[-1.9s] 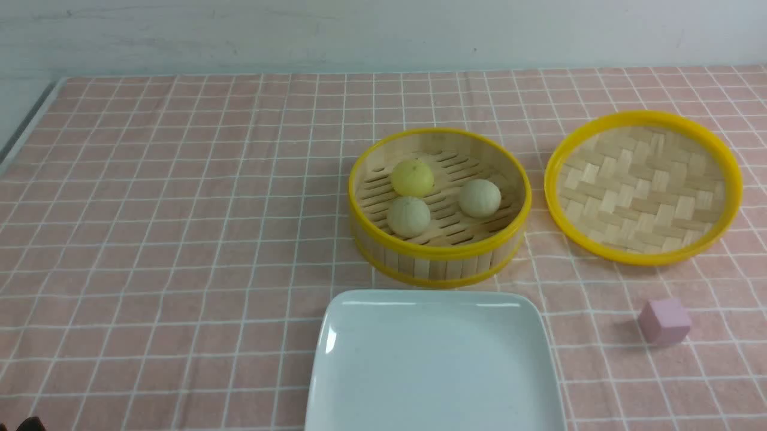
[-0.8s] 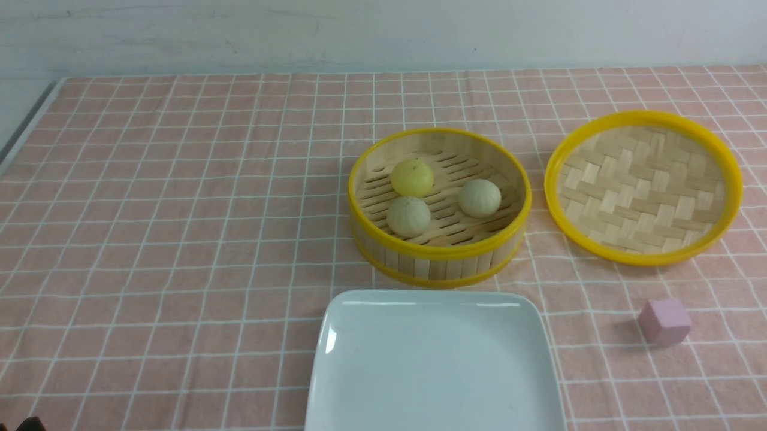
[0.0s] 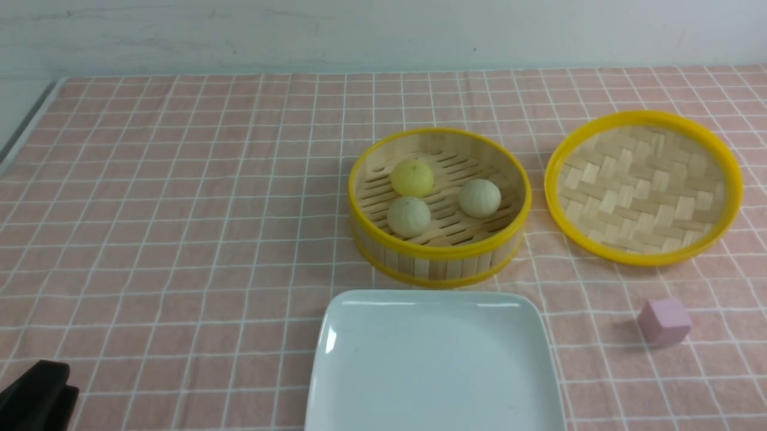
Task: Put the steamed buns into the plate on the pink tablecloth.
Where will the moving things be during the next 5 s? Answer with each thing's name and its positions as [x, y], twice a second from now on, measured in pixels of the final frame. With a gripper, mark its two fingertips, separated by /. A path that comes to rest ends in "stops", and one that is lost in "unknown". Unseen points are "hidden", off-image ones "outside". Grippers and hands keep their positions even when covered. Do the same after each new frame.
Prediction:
white steamed bun: [479, 198] [479, 198] [479, 198] [479, 198] [484, 193] [485, 322] [477, 378] stops
white steamed bun: [409, 217] [409, 217] [409, 217] [409, 217] [409, 217] [409, 217] [409, 217] [409, 217] [409, 217] [409, 217] [401, 202]
robot's left gripper: [58, 392]/[49, 372] [45, 374]/[51, 370] [123, 420]/[123, 420] [129, 406]/[133, 404] [128, 405]/[134, 402] [127, 399]/[135, 395] [125, 388]/[136, 383] [124, 366]/[135, 362] [324, 267]/[327, 267] [383, 185]/[415, 183] [394, 209]/[407, 210]
robot's right gripper: outside outside [592, 319]/[601, 319] [479, 183]/[502, 175] [474, 188]/[476, 187] [488, 289]/[490, 288] [459, 367]/[483, 353] [689, 294]/[692, 292] outside outside outside

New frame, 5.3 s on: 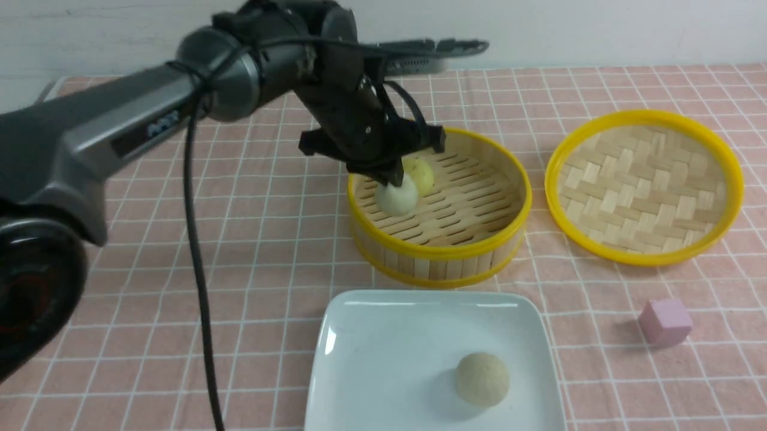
white steamed bun: [397, 194] [346, 227] [410, 334] [403, 351] stops
yellow steamed bun: [412, 178] [412, 178] [412, 178] [412, 178] [412, 178] [412, 180] [401, 162] [371, 89] [367, 238] [363, 388] [361, 399]
robot's left gripper: [398, 179]/[400, 179] [349, 194]/[352, 194] [410, 312]/[415, 312] [409, 263]/[446, 258] [421, 142]/[421, 142] [401, 176]/[425, 167] [410, 171]/[411, 171] [354, 82]/[357, 81] [345, 407]/[347, 408] [358, 392]/[366, 393] [342, 363]/[387, 366]

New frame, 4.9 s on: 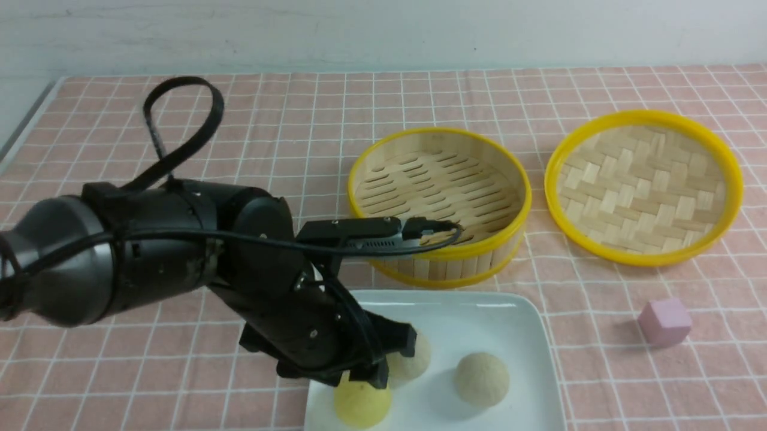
robot's left gripper: [344, 376]/[385, 379] [343, 343]/[373, 346] [350, 343]/[360, 344] [343, 339]/[355, 341] [352, 317]/[364, 319] [335, 271]/[339, 272] [134, 319]/[134, 319] outside [149, 309]/[150, 309] [144, 295]/[146, 295] [69, 317]/[74, 318]

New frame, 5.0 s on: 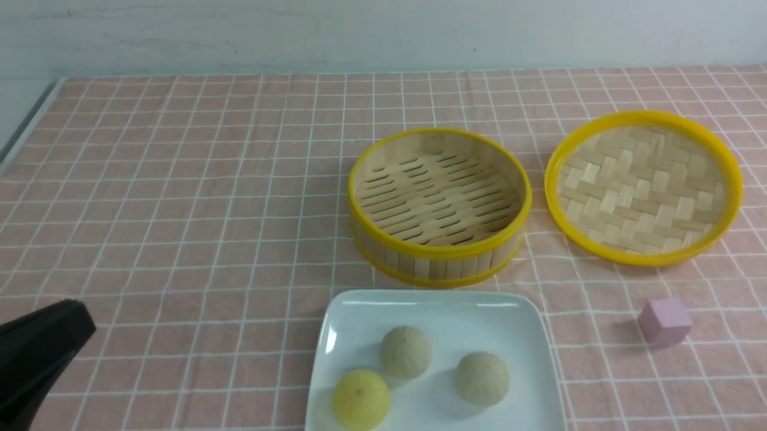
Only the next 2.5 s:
robot's left gripper: [77, 316]/[82, 317] [7, 395]/[15, 395] outside stops

